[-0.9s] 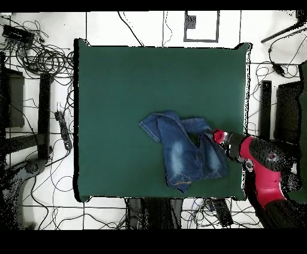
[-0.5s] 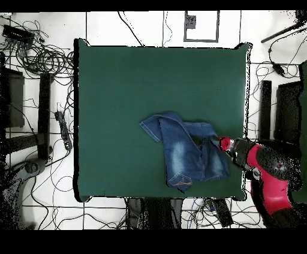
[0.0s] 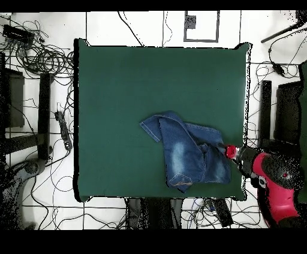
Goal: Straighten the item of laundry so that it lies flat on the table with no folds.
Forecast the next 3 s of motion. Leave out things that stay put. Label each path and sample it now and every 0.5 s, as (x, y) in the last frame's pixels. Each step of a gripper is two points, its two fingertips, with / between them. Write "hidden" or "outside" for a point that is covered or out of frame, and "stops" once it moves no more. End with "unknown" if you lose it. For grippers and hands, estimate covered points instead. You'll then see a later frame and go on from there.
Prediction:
blue denim jeans: (188, 150) (187, 148) (187, 146) (187, 145) (189, 143) (194, 138) (203, 129)
robot gripper: (221, 145)/(220, 147) (219, 138)/(218, 140) (217, 130)/(217, 132) (220, 124)/(220, 126) (225, 118)/(225, 120) (235, 108)/(234, 110) (247, 96)/(247, 99)

